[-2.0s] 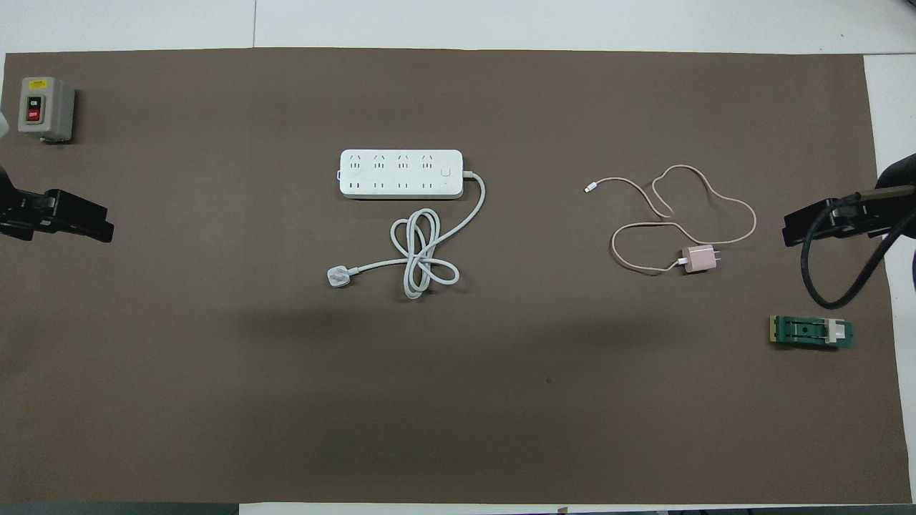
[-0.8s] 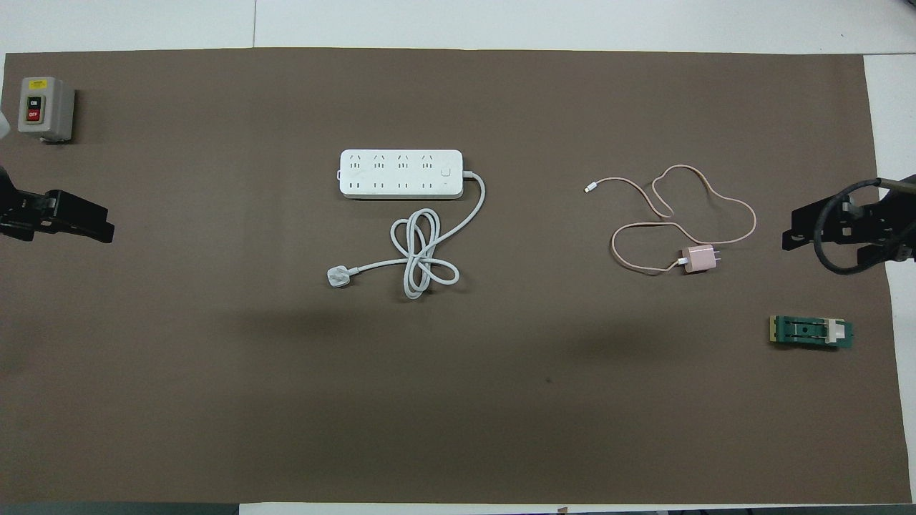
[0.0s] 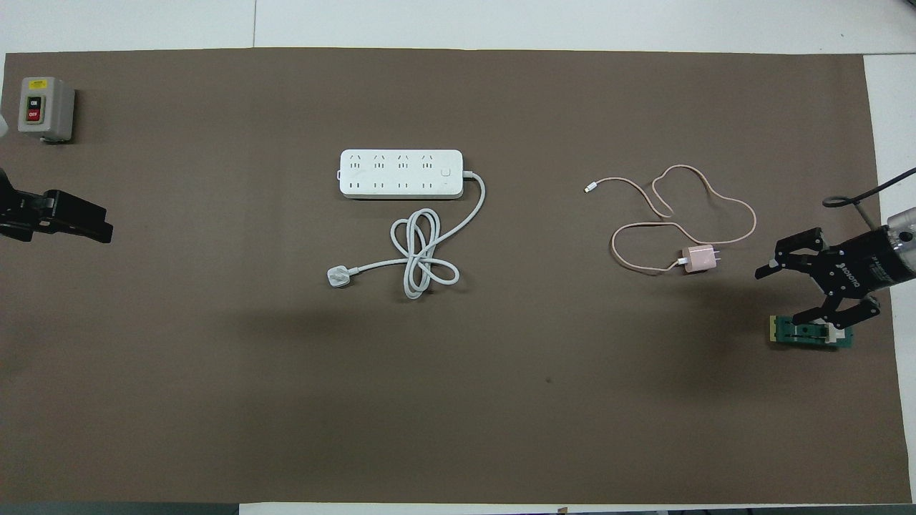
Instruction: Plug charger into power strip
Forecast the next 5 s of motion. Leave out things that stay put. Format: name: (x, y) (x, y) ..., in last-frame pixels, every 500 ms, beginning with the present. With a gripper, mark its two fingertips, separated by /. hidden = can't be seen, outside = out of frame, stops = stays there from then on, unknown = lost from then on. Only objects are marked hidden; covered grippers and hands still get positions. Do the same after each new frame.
pink charger with cable: (698, 257) (698, 257) (698, 257) (698, 257) (698, 257) (699, 258) (701, 263) (694, 242) (611, 201) (469, 182) (393, 191)
robot's left gripper: (103, 234)/(27, 233) (102, 234)/(27, 233) (102, 234)/(27, 233) (102, 234)/(27, 233) (102, 234)/(27, 233) (102, 234)/(26, 233) (102, 234)/(26, 233) (102, 234)/(26, 233) (140, 207)/(78, 212) (160, 181)/(124, 202) (192, 186)/(180, 209)
robot's right gripper: (795, 318)/(759, 276) (745, 303)/(721, 259) (721, 292)/(699, 248) (705, 281)/(686, 238) (702, 280)/(687, 243) (702, 279)/(690, 246) (701, 276)/(692, 251) (694, 261)/(685, 235) (612, 215)/(603, 185) (463, 201)/(459, 168) (396, 207)/(396, 175)

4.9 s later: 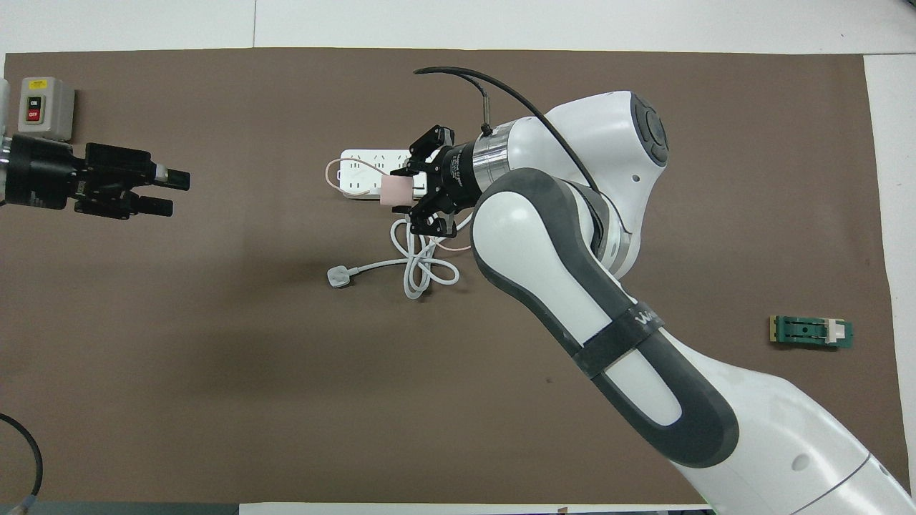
pink charger with cable: (396, 190) (379, 196) (371, 197) (368, 197) (366, 197) (365, 197) (365, 197) (365, 197) (365, 197) (362, 200) (335, 199)
robot's left gripper: (184, 180)/(167, 206) (230, 182)/(239, 209) (268, 198)/(283, 221) (320, 213)/(334, 233) (343, 206)/(354, 221) (353, 206)/(363, 220) (352, 203)/(362, 216) (351, 194)/(360, 206) (356, 193)/(363, 202) (361, 198)/(363, 202) (340, 201)/(338, 202)
robot's right gripper: (397, 210)/(396, 178) (374, 216)/(374, 183) (368, 216)/(366, 184) (366, 216)/(364, 184) (365, 217)/(364, 184) (365, 217)/(363, 185) (365, 217)/(363, 185) (365, 217)/(363, 185) (365, 217)/(363, 185) (363, 218)/(361, 186) (372, 227)/(368, 165)

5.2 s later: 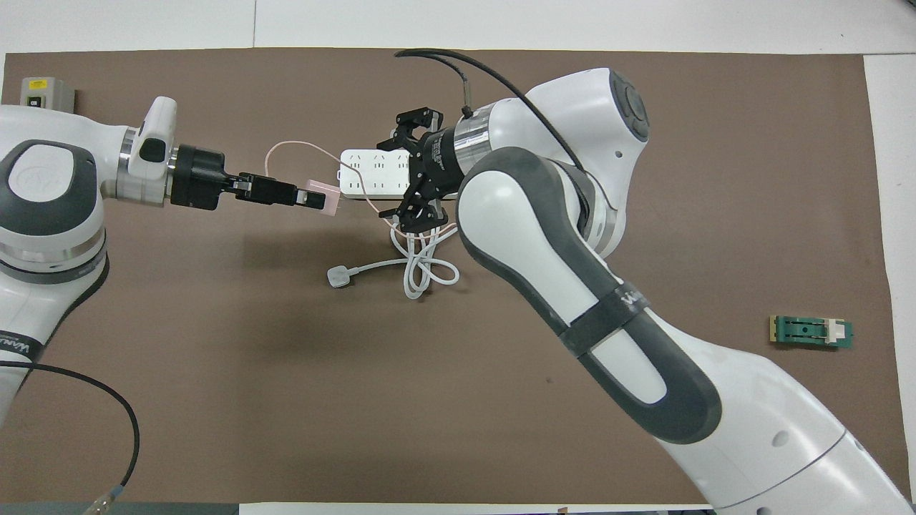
pink charger with cable: (323, 197) (325, 188) (329, 172) hidden hidden hidden hidden hidden hidden hidden hidden
robot's left gripper: (321, 199)/(316, 198) (319, 194)/(309, 186) (323, 173)/(316, 158) (339, 173)/(334, 157) (336, 180)/(332, 164) (341, 178)/(338, 162) (345, 179)/(343, 164) (347, 181)/(345, 165) (349, 189)/(347, 173) stops
robot's right gripper: (385, 211)/(383, 149) (488, 162)/(489, 94) (639, 195)/(605, 132) (756, 192)/(687, 183) (835, 241)/(758, 253) (855, 242)/(775, 252) (848, 241)/(768, 249) stops

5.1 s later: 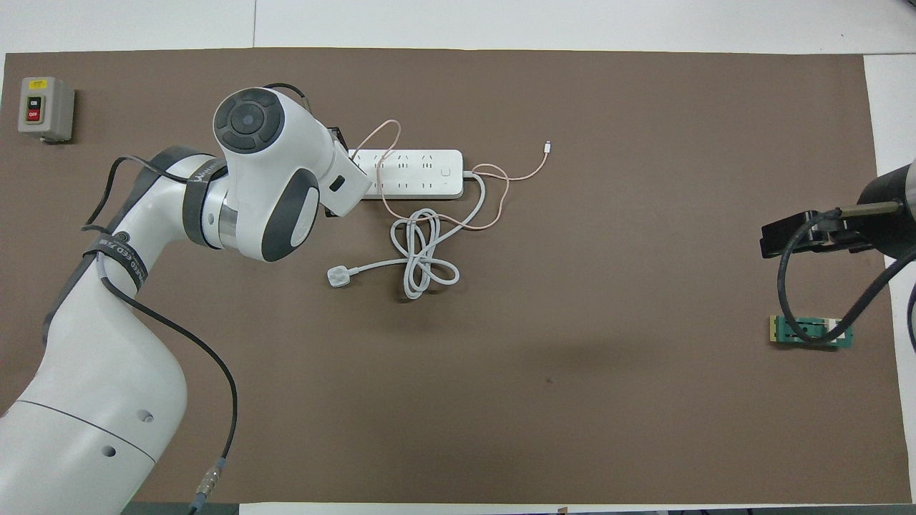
robot's left gripper: (349, 189)/(348, 173) (348, 187)/(348, 172) (349, 187)/(349, 171) (349, 188)/(350, 172) (349, 188)/(350, 172) (356, 195)/(358, 145) (338, 182)/(339, 126) (319, 183)/(314, 125) (280, 178)/(265, 118) (243, 188)/(210, 135) (167, 201)/(114, 158)

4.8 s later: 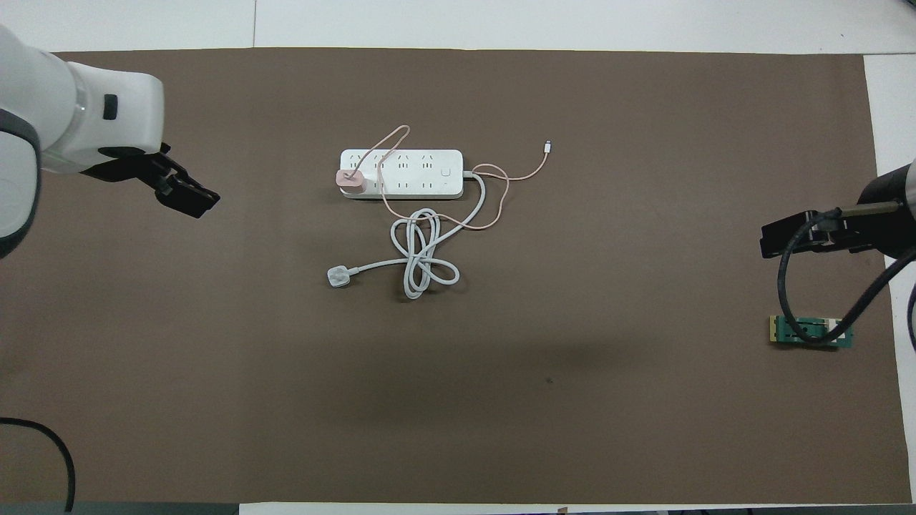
robot's left gripper: (210, 199)/(163, 153) (126, 213)/(67, 180) (128, 213)/(57, 208) (117, 213)/(44, 215) (112, 213)/(39, 216) (106, 229)/(29, 237) (105, 234)/(27, 242) stops

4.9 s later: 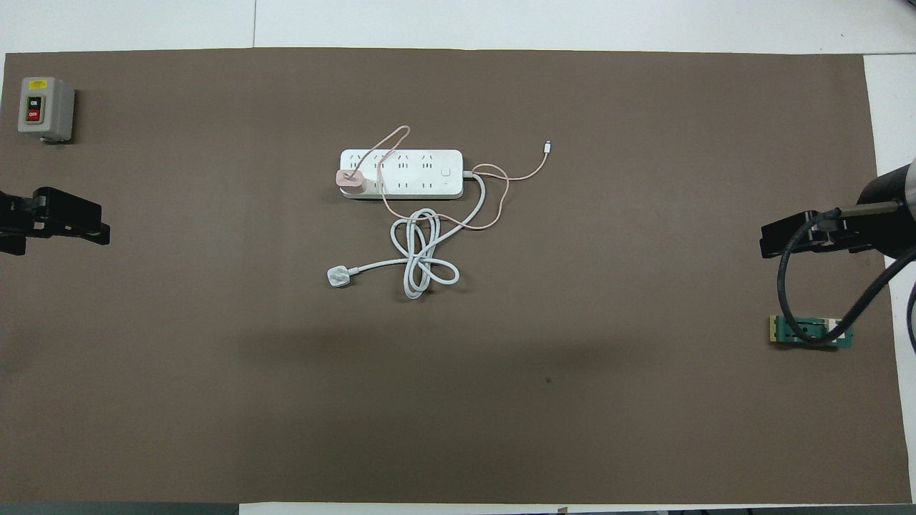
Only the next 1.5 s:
robot's left gripper: (100, 235)/(20, 246) (118, 237)/(39, 244) (128, 243)/(47, 239) (126, 242)/(45, 238)

